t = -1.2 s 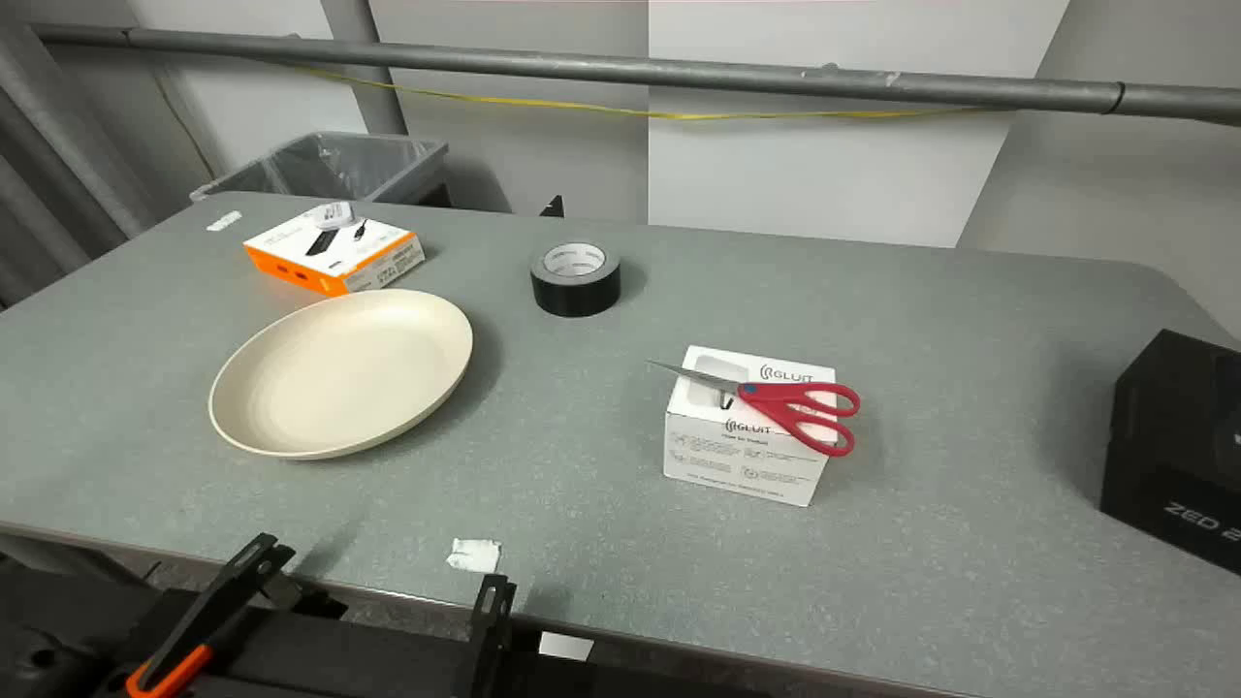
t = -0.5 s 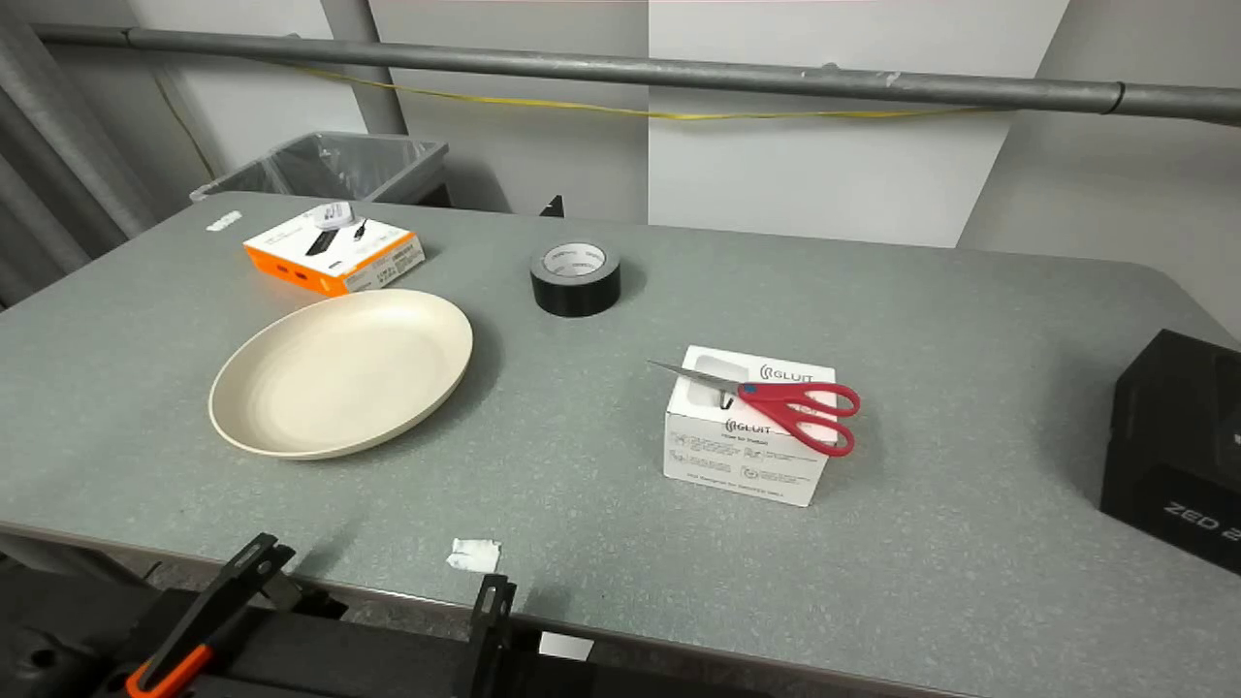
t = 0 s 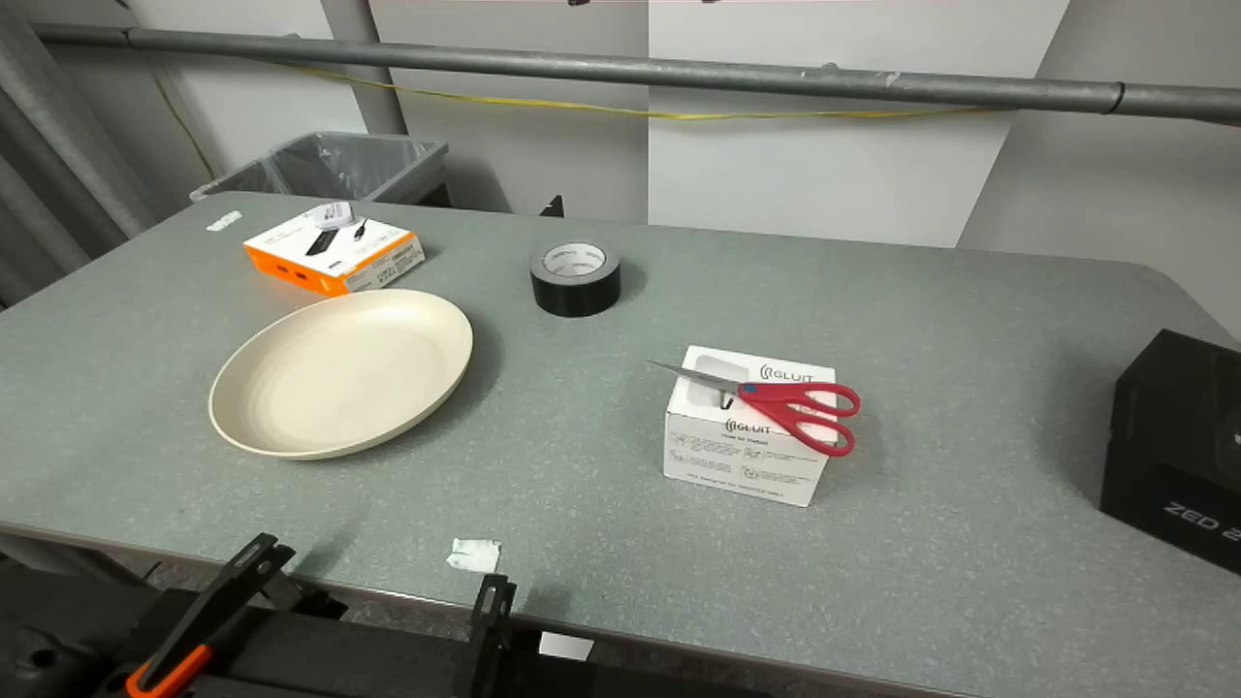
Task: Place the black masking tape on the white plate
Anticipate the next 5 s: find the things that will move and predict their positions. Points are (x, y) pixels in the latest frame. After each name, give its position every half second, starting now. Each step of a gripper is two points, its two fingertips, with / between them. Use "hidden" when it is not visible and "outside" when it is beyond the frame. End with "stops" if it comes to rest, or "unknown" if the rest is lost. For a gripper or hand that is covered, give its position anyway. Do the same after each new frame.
black tape roll: (576, 279) (576, 279) (576, 279) (576, 279) (576, 279) (576, 279) (576, 279) (557, 258) (535, 235) (479, 214) (450, 223)
black two-finger gripper: (578, 2)/(710, 0) (570, 29)/(691, 32) (537, 96)/(632, 107) (512, 164)/(583, 178) (512, 181)/(579, 194) (512, 221)/(567, 229) (512, 260)/(556, 265) (505, 242)/(536, 248) (496, 215)/(514, 223) (432, 196)/(454, 202) (399, 207)/(424, 211)

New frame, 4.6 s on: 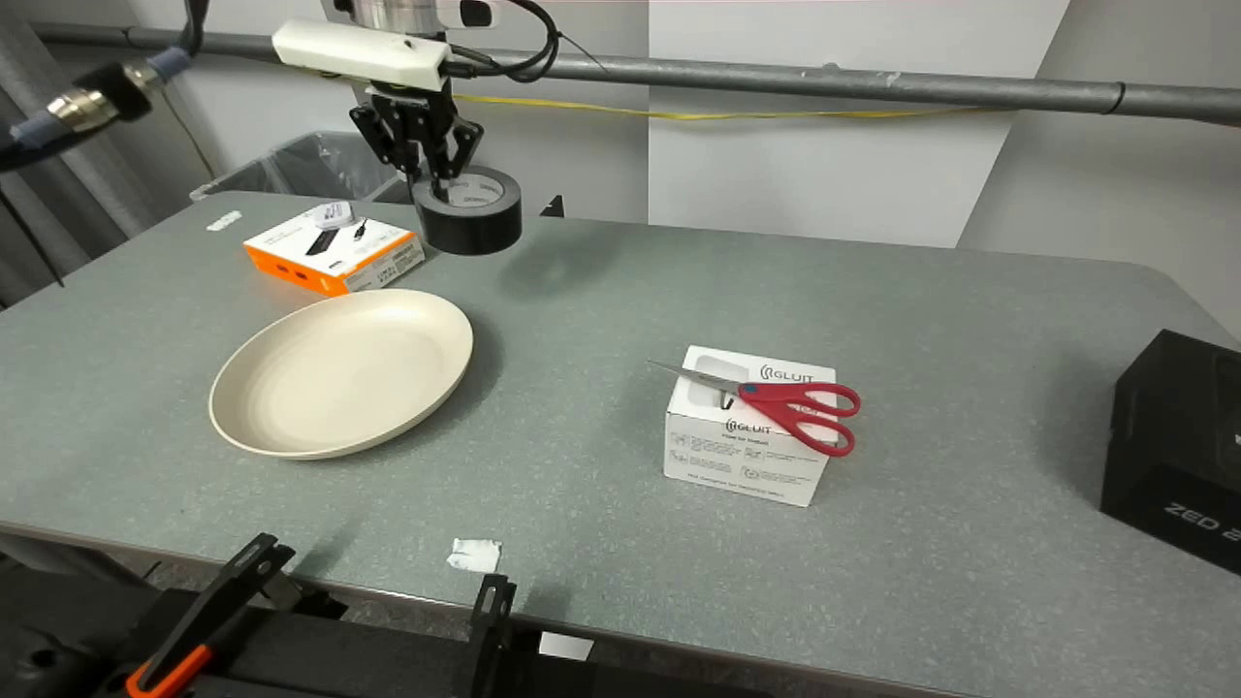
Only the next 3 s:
black tape roll: (467, 209) (445, 226) (415, 257) (370, 308) (339, 346) stops
black two-finger gripper: (419, 192)/(442, 198) (395, 211)/(419, 215) (360, 247)/(386, 247) (310, 306)/(339, 304) (273, 351)/(310, 346) (267, 354)/(331, 346) (248, 343)/(343, 332)

